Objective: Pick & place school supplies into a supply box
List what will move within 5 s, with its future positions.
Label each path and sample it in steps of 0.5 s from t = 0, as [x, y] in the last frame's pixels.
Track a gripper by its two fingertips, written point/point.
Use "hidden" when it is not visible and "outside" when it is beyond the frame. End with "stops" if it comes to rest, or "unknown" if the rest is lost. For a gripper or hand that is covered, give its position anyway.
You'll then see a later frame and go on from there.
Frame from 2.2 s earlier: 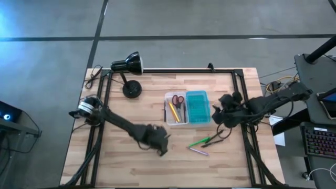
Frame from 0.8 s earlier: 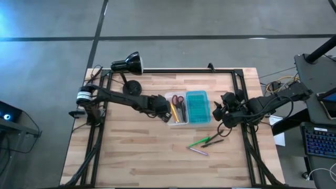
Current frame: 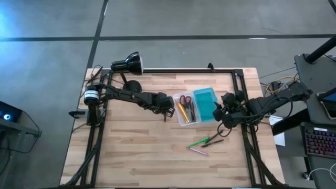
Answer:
black pen: [165, 111] [165, 111] [165, 111] [171, 111] [181, 111] [189, 111] [191, 112] stops
black pen: [214, 136] [214, 136] [214, 136] [214, 136] [214, 136] [214, 136] [214, 136] [214, 136] [206, 129] [196, 121] [186, 112]
green pen: [199, 142] [199, 142] [199, 142] [199, 142] [199, 142] [199, 142] [199, 142] [199, 142] [197, 140] [196, 139] [194, 137]
robot's left gripper: [163, 108]/[165, 109] [164, 110]/[167, 110] [161, 109]/[161, 110] [179, 101]/[180, 101] [189, 105]/[191, 105] [187, 108]/[189, 110] [185, 120]/[187, 122] [184, 121]/[187, 122] [175, 119]/[178, 121] [168, 114]/[171, 115] [167, 115]/[171, 116]
robot's right gripper: [215, 102]/[221, 97] [215, 104]/[221, 99] [215, 104]/[221, 100] [220, 101]/[227, 98] [222, 111]/[227, 105] [227, 132]/[225, 124] [220, 138]/[218, 131] [217, 136]/[216, 132] [211, 135]/[211, 135] [193, 114]/[193, 114] [189, 112]/[192, 109]

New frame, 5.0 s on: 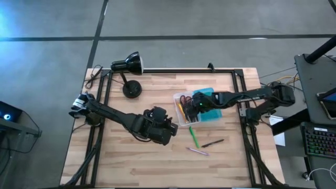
black pen: [213, 143] [213, 143] [213, 143] [213, 143] hidden hidden hidden hidden [193, 111] [193, 111] hidden
robot's left gripper: [167, 115]/[171, 116] [168, 115]/[171, 117] [167, 122]/[170, 123] [158, 125]/[161, 127] [147, 118]/[150, 120] stops
robot's right gripper: [189, 112]/[192, 109] [207, 132]/[207, 125] [216, 148]/[214, 141] [213, 146]/[212, 141] [207, 146]/[207, 146] [191, 111]/[191, 110] [190, 125]/[193, 121] [201, 153]/[201, 147] [197, 152]/[199, 148] [199, 150]/[199, 150] [188, 111]/[190, 110]

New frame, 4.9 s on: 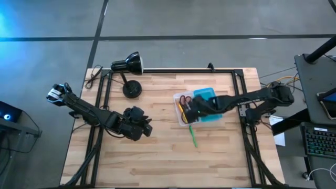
green pen: [193, 136] [193, 136] [193, 136] [193, 140] [187, 122] [182, 112] stops
robot's left gripper: [149, 117]/[151, 119] [149, 117]/[151, 119] [149, 117]/[151, 119] [148, 118]/[151, 120] [149, 117]/[151, 119] [149, 118]/[152, 120] [152, 118]/[154, 120] [149, 114]/[148, 116] [161, 113]/[161, 116] [164, 118]/[165, 120] [170, 112]/[170, 112]
robot's right gripper: [191, 113]/[191, 113] [189, 121]/[194, 118] [191, 138]/[195, 136] [195, 135]/[195, 135] [191, 121]/[191, 121] [184, 112]/[188, 110] [194, 102]/[197, 98] [201, 118]/[202, 113] [208, 89]/[208, 86] [227, 99]/[230, 99] [224, 103]/[224, 103]

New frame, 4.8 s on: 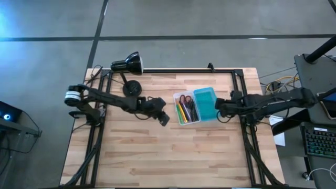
supply box with teal lid: [197, 106] [197, 106] [195, 106] [193, 106] [193, 106] [192, 105] [190, 103] [185, 105] [183, 107] stops
robot's left gripper: [168, 116]/[168, 116] [171, 111]/[171, 111] [170, 111]/[170, 111] [170, 111]/[170, 111] [171, 110]/[171, 110] [170, 110]/[170, 110] [171, 110]/[171, 110] [172, 107]/[172, 107] [168, 108]/[168, 108] [170, 111]/[170, 111] [167, 111]/[167, 111]
robot's right gripper: [225, 104]/[225, 104] [222, 100]/[222, 100] [217, 101]/[217, 101] [214, 98]/[214, 98] [219, 101]/[219, 101] [211, 100]/[211, 100] [205, 93]/[205, 93] [193, 100]/[193, 100] [182, 106]/[182, 106] [179, 108]/[179, 108] [180, 108]/[180, 108]

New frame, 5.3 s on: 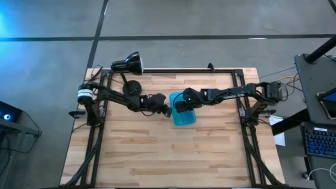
robot's left gripper: [171, 108]/[171, 108] [174, 108]/[174, 108] [173, 111]/[173, 111] [168, 112]/[168, 112] [152, 112]/[152, 112] [140, 121]/[140, 121] [138, 117]/[138, 117] [138, 117]/[138, 117] [132, 112]/[132, 112] [121, 98]/[121, 98] [133, 108]/[133, 108]
robot's right gripper: [180, 109]/[180, 109] [181, 109]/[181, 109] [181, 108]/[181, 108] [184, 95]/[184, 95] [206, 83]/[206, 83] [214, 98]/[214, 98] [213, 102]/[213, 102] [213, 104]/[213, 104] stops

